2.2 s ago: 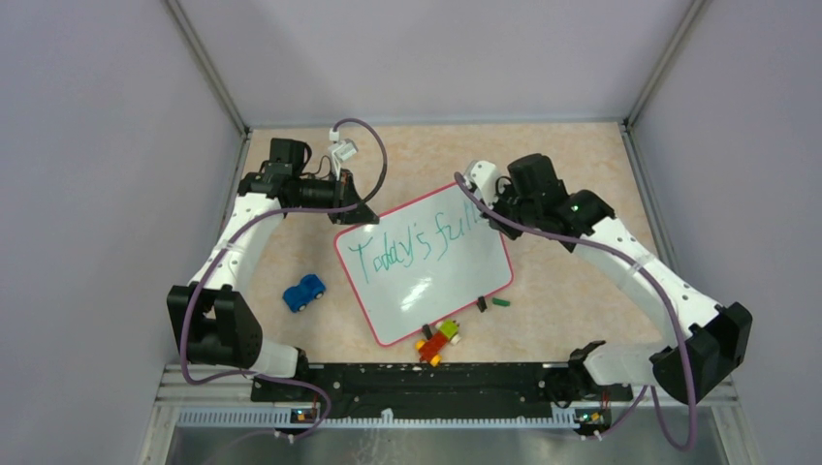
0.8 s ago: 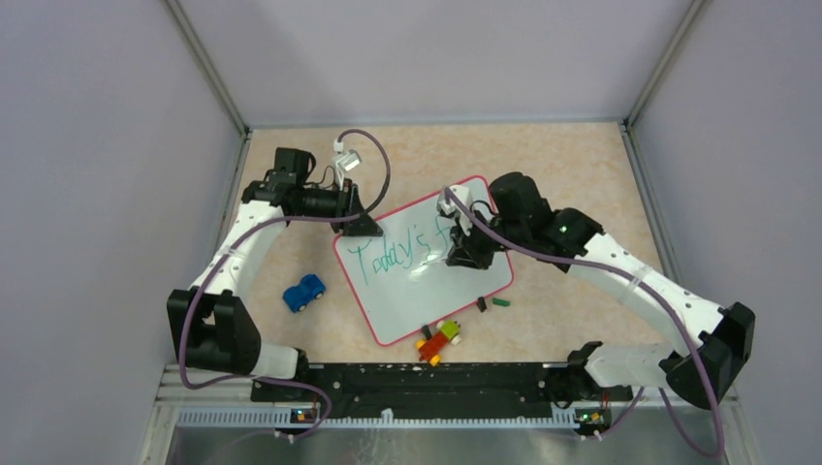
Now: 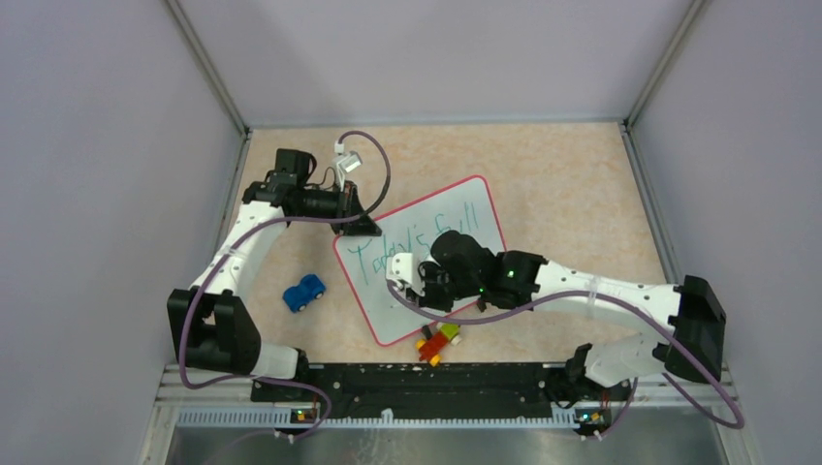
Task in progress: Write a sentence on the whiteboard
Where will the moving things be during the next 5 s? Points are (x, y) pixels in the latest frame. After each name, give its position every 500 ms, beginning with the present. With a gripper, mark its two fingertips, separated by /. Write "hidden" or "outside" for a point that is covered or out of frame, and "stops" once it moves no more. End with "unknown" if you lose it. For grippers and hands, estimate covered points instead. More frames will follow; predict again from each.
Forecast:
robot's right gripper: (412, 301)/(412, 300) (412, 298)/(412, 297) (410, 300)/(410, 299) (409, 305)/(409, 304) (417, 306)/(417, 305) (418, 302)/(418, 301) (415, 295)/(415, 293) (412, 296)/(413, 294) (413, 299)/(413, 297) (427, 284)/(427, 282) (427, 279)/(428, 278)

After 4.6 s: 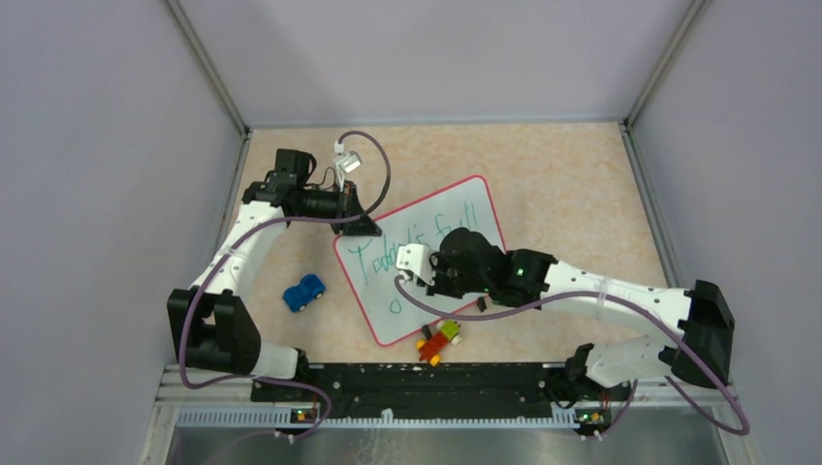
white marker pen: (421, 283) (416, 281) (412, 289) (410, 300) (408, 310) (408, 301) (421, 291) (443, 295) (447, 296) (448, 289) (448, 286)
robot's right gripper: (430, 279)/(430, 277) (426, 280)/(426, 279) (423, 288)/(423, 287) (428, 314)/(428, 313) (420, 309)/(420, 307) (421, 298)/(421, 296) (429, 294)/(429, 292) (442, 292)/(443, 291) (447, 295)/(447, 293) (448, 285)/(448, 284) (448, 276)/(448, 274)

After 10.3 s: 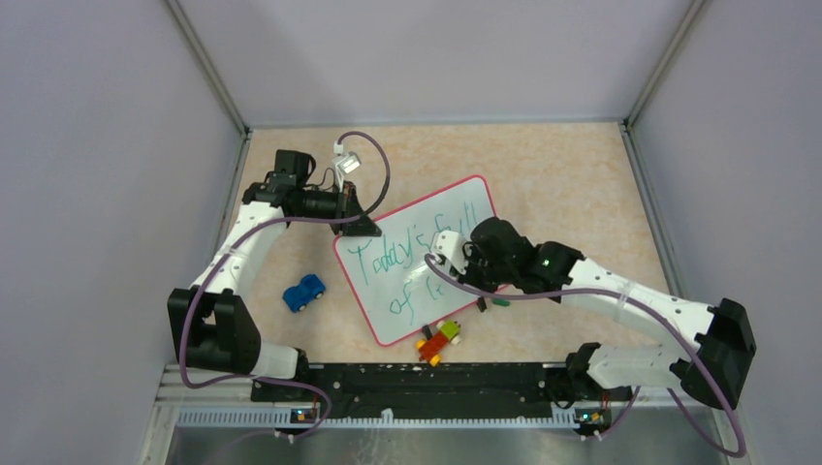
white marker pen: (460, 280) (457, 280) (457, 284) (460, 278) (461, 279) (462, 283) (469, 281) (476, 278) (476, 277) (473, 273) (471, 271)
robot's right gripper: (466, 277)/(466, 276) (462, 281)/(463, 280) (464, 285)/(464, 284) (466, 280)/(467, 279) (466, 275)/(467, 274) (470, 289)/(470, 287) (464, 298)/(464, 297) (471, 280)/(471, 279) (476, 273)/(476, 272) (473, 271)/(473, 270) (470, 267)/(471, 266)

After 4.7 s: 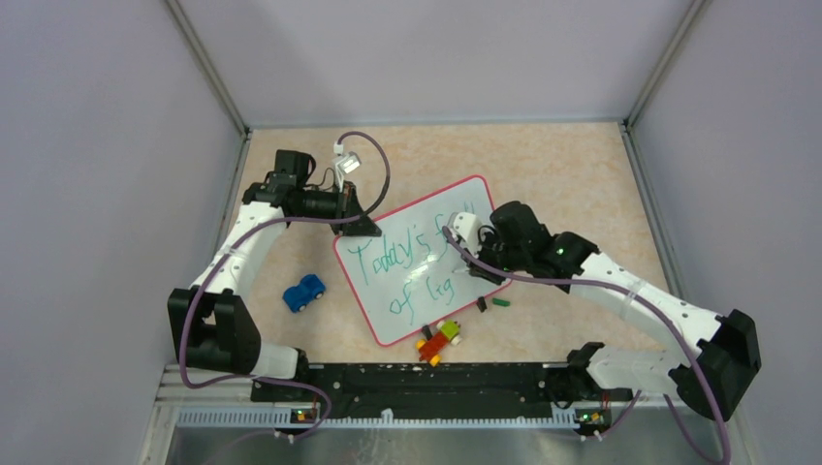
white marker pen: (471, 272) (470, 270) (473, 282) (473, 285) (471, 277) (474, 277) (477, 282) (480, 288) (480, 280) (479, 273) (480, 269)
robot's right gripper: (471, 269)/(472, 268) (470, 267)/(471, 266) (473, 280)/(473, 279) (476, 288)/(476, 287) (470, 275)/(471, 274) (475, 273)/(476, 272) (479, 281)/(479, 280) (480, 286)/(481, 285) (479, 272)/(480, 271) (483, 270)/(484, 269) (485, 269)/(486, 268)

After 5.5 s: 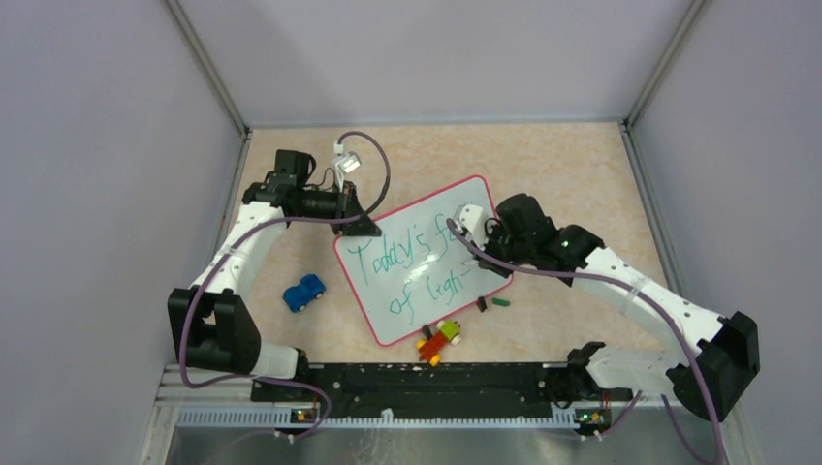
white marker pen: (480, 265) (483, 272) (486, 282) (491, 277) (490, 274) (487, 270) (485, 255) (515, 216) (562, 181) (588, 178) (591, 176)
robot's left gripper: (381, 231)/(381, 231) (381, 231)/(381, 232) (381, 231)/(381, 231) (381, 231)/(381, 231) (381, 231)/(381, 231) (381, 231)/(381, 232) (377, 224)/(385, 231) (346, 160)/(364, 174) (427, 162)/(436, 190) (494, 284)/(490, 306) (506, 303)/(502, 319)
robot's right gripper: (481, 262)/(482, 261) (483, 270)/(484, 268) (488, 282)/(489, 281) (492, 277)/(493, 276) (493, 271)/(494, 270) (490, 270)/(490, 269) (480, 256)/(480, 255) (512, 210)/(513, 209) (565, 180)/(566, 179) (590, 176)/(591, 176) (591, 175)/(592, 176)

